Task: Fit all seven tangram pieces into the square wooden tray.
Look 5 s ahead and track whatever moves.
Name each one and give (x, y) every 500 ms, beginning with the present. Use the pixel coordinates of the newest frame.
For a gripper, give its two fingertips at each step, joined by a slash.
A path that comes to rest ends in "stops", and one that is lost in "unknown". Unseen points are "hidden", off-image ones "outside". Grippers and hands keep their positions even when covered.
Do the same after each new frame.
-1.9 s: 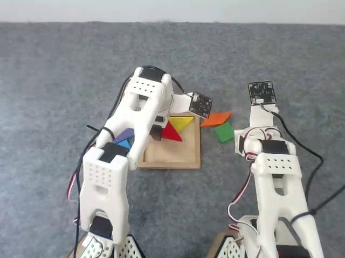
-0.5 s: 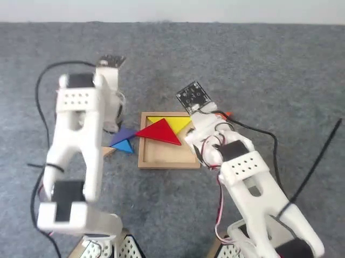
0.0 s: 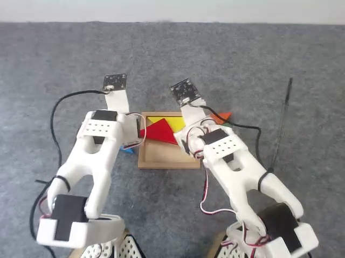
left gripper: (131, 135)/(127, 134) (139, 133)/(135, 132) (140, 130)/(136, 130) (141, 127)/(137, 127) (145, 124)/(141, 124) (143, 125)/(139, 124) (140, 126)/(137, 126) (144, 124)/(140, 124) (144, 123)/(140, 123) (130, 125)/(127, 125) (117, 127)/(113, 128)
right gripper: (183, 141)/(187, 139) (182, 144)/(185, 142) (181, 145)/(184, 143) (180, 146)/(183, 144) (177, 147)/(181, 146) (179, 149)/(182, 147) (182, 150)/(186, 148) (180, 150)/(184, 148) (178, 148)/(182, 145) (176, 136)/(180, 134) (174, 124)/(178, 122)

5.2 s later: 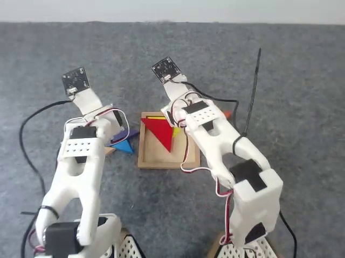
large red triangle: (162, 131) (158, 136) (157, 138) (157, 138) (147, 147) (147, 147) (149, 147) (151, 146) (151, 146) (150, 144) (150, 143)
large yellow triangle: (171, 125) (169, 132) (169, 136) (169, 136) (166, 140) (169, 141) (169, 135) (170, 130) stops
left gripper: (112, 128)/(108, 130) (112, 128)/(108, 130) (112, 128)/(108, 130) (112, 128)/(108, 130) (112, 128)/(108, 130) (112, 128)/(108, 130) (112, 128)/(108, 130) (112, 128)/(108, 130) (112, 128)/(108, 130) (106, 128)/(102, 130) (99, 128)/(96, 130)
right gripper: (174, 119)/(177, 117) (174, 127)/(177, 124) (177, 127)/(181, 125) (172, 132)/(176, 130) (161, 144)/(164, 141) (175, 140)/(178, 138) (175, 140)/(178, 138) (176, 140)/(179, 138) (167, 155)/(170, 153) (164, 155)/(168, 153) (159, 155)/(163, 152)

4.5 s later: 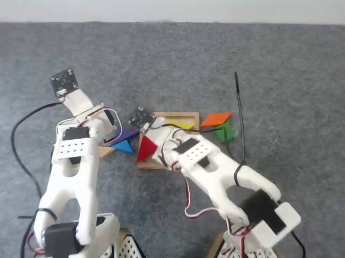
large red triangle: (150, 144) (150, 143) (149, 142) (153, 140) (153, 140) (152, 140) (152, 140) (152, 139) stops
large yellow triangle: (170, 130) (170, 129) (170, 128) (170, 125) (170, 125) (170, 125) (170, 125) (170, 124) (168, 122) stops
left gripper: (106, 128)/(102, 130) (99, 128)/(96, 130) (93, 128)/(89, 131) (92, 128)/(88, 131) (92, 128)/(88, 131) (93, 128)/(89, 131) (94, 128)/(91, 131) (94, 128)/(91, 131) (94, 128)/(91, 131) (91, 131)/(87, 133) (75, 145)/(71, 147)
right gripper: (164, 155)/(168, 153) (159, 155)/(163, 152) (154, 155)/(157, 152) (162, 153)/(165, 150) (164, 148)/(168, 145) (164, 148)/(168, 145) (164, 148)/(168, 146) (180, 140)/(183, 138) (178, 139)/(181, 137) (183, 143)/(186, 141) (181, 154)/(184, 151)

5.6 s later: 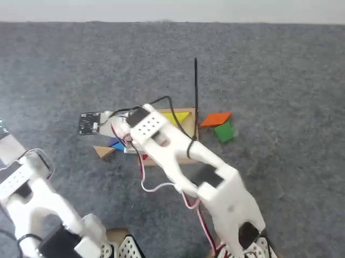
purple triangle: (122, 135) (122, 134) (121, 134) (121, 134) (121, 134) (121, 134) (121, 134) (120, 132) (120, 130) stops
left gripper: (45, 169)/(42, 172) (45, 169)/(42, 172) (60, 158)/(56, 159) (104, 129)/(97, 124) (121, 133)/(110, 122) (122, 140)/(110, 123) (122, 141)/(111, 121) (123, 139)/(113, 120) (123, 138)/(115, 120) (120, 130)/(110, 116) (122, 138)/(113, 120)
right gripper: (133, 144)/(133, 134) (122, 134)/(122, 124) (153, 106)/(156, 100) (214, 90)/(218, 87) (243, 132)/(246, 130) (242, 142)/(245, 140) (242, 157)/(246, 155) (242, 159)/(246, 158) stops

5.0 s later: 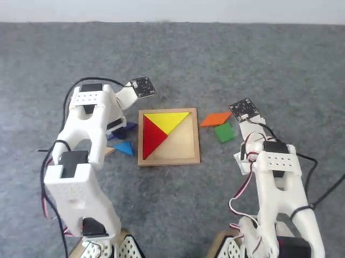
purple triangle: (120, 128) (120, 128) (120, 128) (120, 127) (120, 127) (120, 127) (120, 127) (120, 125) (119, 123) (118, 122) (113, 117)
left gripper: (122, 138)/(113, 120) (121, 135)/(113, 118) (122, 136)/(114, 118) (122, 136)/(114, 118) (120, 136)/(113, 117) (123, 135)/(115, 117) (125, 135)/(118, 118) (123, 133)/(117, 119) (121, 131)/(115, 117) (120, 130)/(115, 116) (115, 124)/(110, 111)

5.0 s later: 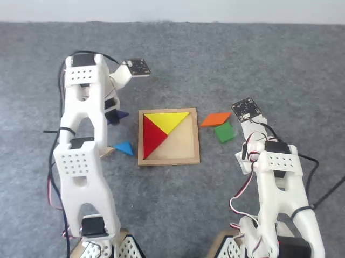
purple triangle: (113, 117) (148, 126) (175, 135) (184, 136) (183, 137) (182, 137) (182, 137) (181, 137) (178, 141) (171, 149) (167, 152)
left gripper: (115, 124)/(110, 111) (146, 133)/(147, 120) (172, 141)/(176, 128) (183, 142)/(186, 128) (180, 138)/(179, 124) (152, 128)/(147, 120) (153, 145)/(148, 142) (138, 140)/(133, 140) (121, 134)/(116, 135) stops
right gripper: (244, 159)/(247, 157) (247, 159)/(251, 158) (251, 159)/(254, 158) (253, 159)/(257, 157) (252, 158)/(256, 157) (243, 155)/(247, 154) (207, 141)/(211, 139) (195, 139)/(199, 137) (190, 145)/(193, 142) (182, 150)/(186, 148) (180, 152)/(183, 149)

